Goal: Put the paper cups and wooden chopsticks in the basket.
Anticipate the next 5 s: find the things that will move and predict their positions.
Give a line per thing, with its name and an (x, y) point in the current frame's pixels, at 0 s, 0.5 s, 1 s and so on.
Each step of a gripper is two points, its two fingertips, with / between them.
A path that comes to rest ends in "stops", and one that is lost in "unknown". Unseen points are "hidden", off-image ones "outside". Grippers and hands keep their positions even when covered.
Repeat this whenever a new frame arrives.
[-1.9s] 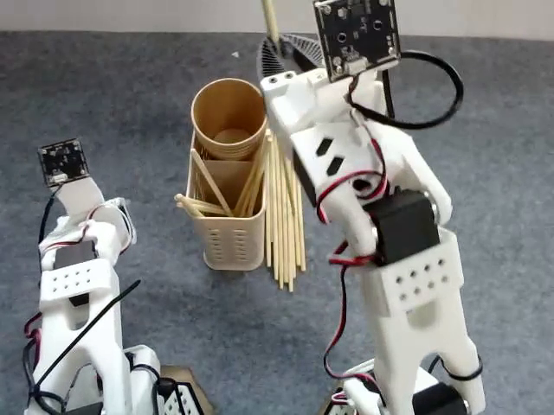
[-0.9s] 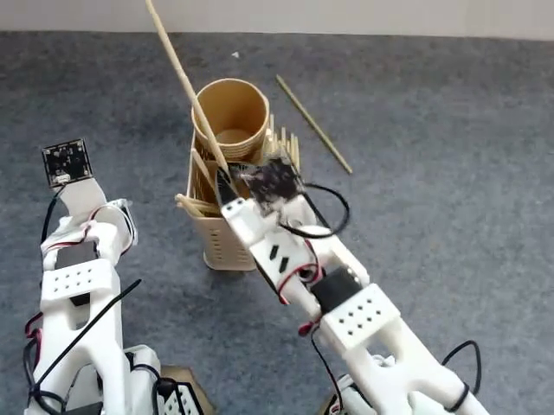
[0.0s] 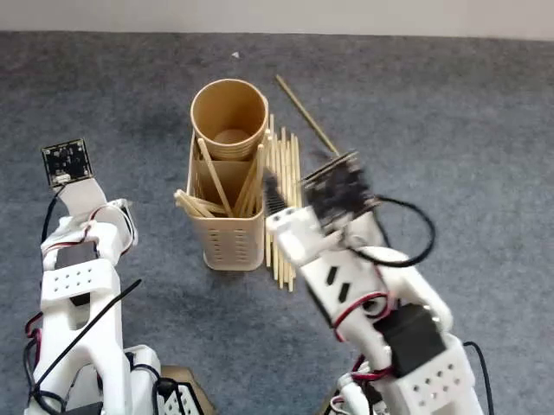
wooden chopstick: (254, 192) (254, 192) (254, 192) (254, 192) (254, 192) (254, 192) (254, 192) (254, 192) (254, 192) (252, 187) (249, 180)
wooden chopstick: (299, 203) (299, 203) (301, 203) (302, 209) (300, 207) (304, 206) (319, 193) (263, 151) (207, 110) (194, 126) (206, 169)
wooden chopstick: (295, 200) (295, 200) (296, 200) (298, 200) (297, 200) (298, 198) (308, 189) stops
right gripper: (267, 171)/(315, 153) (299, 207)/(338, 199) (296, 221)/(329, 212) (298, 225)/(322, 217) (294, 220)/(317, 213) (295, 221)/(315, 215) (321, 212)/(329, 209) (272, 184)/(282, 180) (223, 156)/(234, 151) (219, 142)/(247, 128) (250, 148)/(299, 127)

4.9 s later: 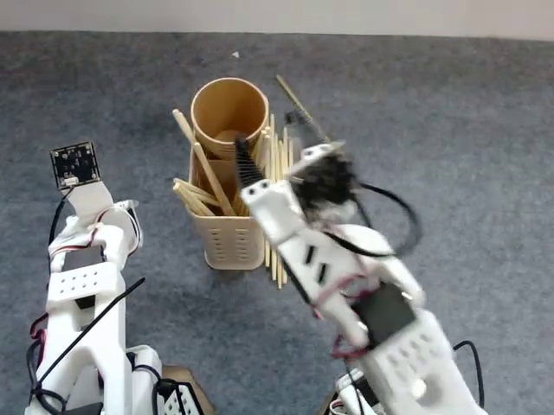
wooden chopstick: (292, 208) (292, 208) (294, 208) (300, 207) (321, 147) (276, 62) (194, 84) (206, 159) (209, 175) stops
right gripper: (239, 137)/(290, 113) (296, 194)/(336, 182) (294, 211)/(321, 202) (297, 222)/(313, 217) (318, 178)/(327, 176) (277, 124)/(288, 121) (208, 144)/(220, 138) (267, 150)/(313, 132) (297, 201)/(336, 188) (288, 225)/(318, 214) (286, 224)/(311, 215)

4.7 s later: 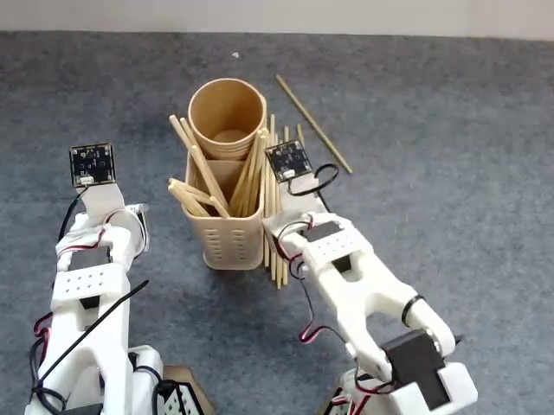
wooden chopstick: (309, 188) (310, 188) (316, 185) (318, 139) (263, 86) (201, 88) (200, 131) (197, 210) stops
left gripper: (123, 254)/(116, 255) (123, 254)/(116, 255) (123, 254)/(116, 255) (123, 254)/(116, 255) (123, 254)/(116, 255) (123, 254)/(116, 255) (116, 247)/(109, 248) (105, 230)/(96, 233) (147, 209)/(126, 208) (189, 188)/(157, 184) (204, 175)/(174, 169)
right gripper: (280, 232)/(308, 220) (294, 220)/(315, 212) (314, 216)/(327, 211) (325, 181)/(334, 178) (273, 137)/(284, 132) (214, 140)/(227, 133) (230, 142)/(248, 135) (264, 129)/(292, 119) (284, 179)/(305, 173) (305, 230)/(318, 226) (316, 257)/(325, 254)

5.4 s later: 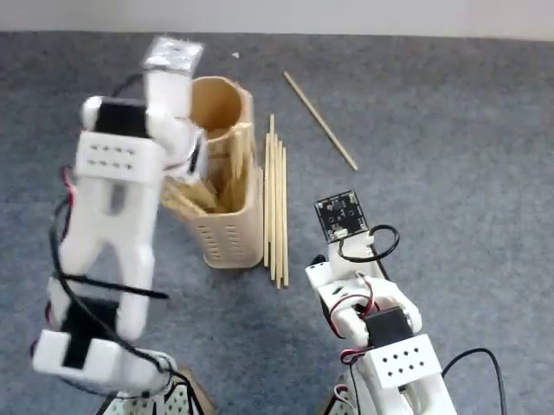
beige plastic basket: (219, 186) (230, 186) (216, 177) (203, 169) (199, 167) (204, 169) stops
stack of paper cups: (211, 118) (238, 118) (217, 110) (198, 102) (192, 101) (202, 102) stops
wooden chopstick: (235, 176) (251, 179) (231, 168) (213, 158) (204, 155) (217, 158) (222, 159) stops
wooden chopstick: (195, 179) (205, 177) (190, 168) (176, 160) (172, 157) (180, 158) stops
wooden chopstick: (198, 181) (209, 179) (193, 169) (180, 160) (175, 156) (182, 155) stops
wooden chopstick: (189, 207) (197, 206) (182, 196) (168, 187) (162, 187) (168, 189) stops
wooden chopstick: (273, 179) (273, 179) (273, 179) (273, 179) (273, 179) (273, 179) (273, 179) (271, 179) (267, 178) (262, 178) (261, 178)
left gripper: (189, 171)/(180, 169) (196, 171)/(188, 168) (182, 162)/(174, 158) (172, 153)/(159, 149) (173, 150)/(140, 141) outside (76, 180)/(43, 192) (84, 181)/(48, 194) (95, 182)/(54, 197) (97, 181)/(55, 197) (100, 181)/(58, 196)
right gripper: (316, 257)/(325, 254) (316, 257)/(325, 254) (316, 257)/(325, 254) (316, 257)/(325, 254) (316, 256)/(324, 254) (315, 254)/(324, 251) (299, 222)/(309, 219) (286, 215)/(299, 210) (287, 231)/(300, 225) (291, 224)/(299, 221) (276, 228)/(294, 220)

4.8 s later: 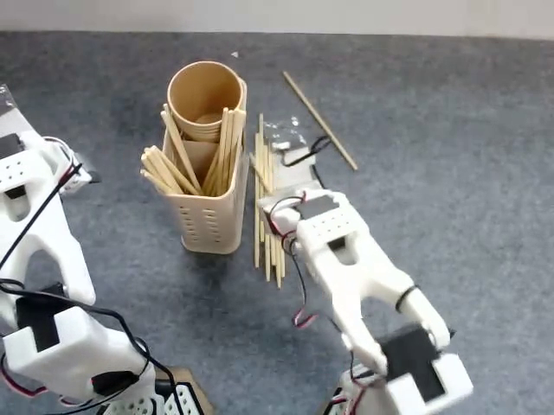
wooden chopstick: (286, 216) (289, 213) (297, 211) (255, 171) (200, 121) (188, 121) (204, 169) (179, 175) stops
wooden chopstick: (280, 209) (283, 209) (290, 209) (248, 172) (194, 125) (191, 129) (215, 185) (184, 196) stops
wooden chopstick: (275, 217) (281, 216) (294, 214) (262, 234) (218, 259) (192, 274) stops
left gripper: (99, 181)/(57, 196) (101, 181)/(59, 196) (101, 181)/(59, 196) (101, 181)/(59, 196) (101, 181)/(59, 196) (101, 181)/(59, 196) (93, 173)/(51, 183) (87, 219)/(52, 205) (113, 279)/(86, 246) (127, 281)/(100, 248) (95, 273)/(69, 240)
right gripper: (281, 218)/(290, 214) (278, 231)/(298, 223) (290, 226)/(303, 222) (256, 201)/(268, 197) (211, 172)/(224, 166) (192, 157)/(209, 145) (223, 155)/(248, 131) (278, 179)/(305, 159) (313, 221)/(337, 211) (318, 228)/(342, 219) (313, 246)/(336, 238)

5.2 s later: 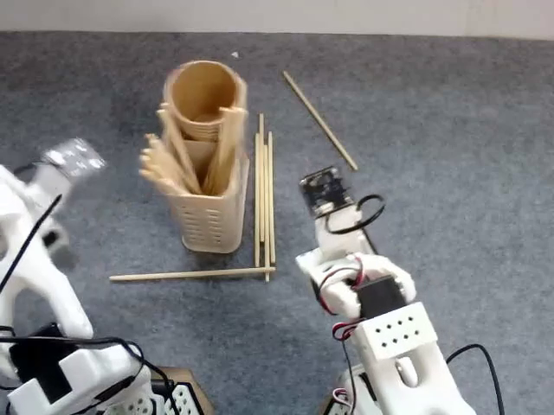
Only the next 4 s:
wooden chopstick: (192, 274) (192, 274) (192, 274) (192, 275) (197, 263) (215, 265) (219, 153) (268, 121) (290, 171)
left gripper: (73, 266)/(48, 233) outside outside outside outside outside outside outside (64, 192)/(26, 203)
right gripper: (309, 258)/(332, 249) (286, 270)/(306, 258) (264, 282)/(280, 266) (257, 290)/(273, 271) (259, 289)/(267, 279) (262, 297)/(267, 290) (288, 240)/(301, 234) (309, 207)/(323, 203) (311, 225)/(321, 221)

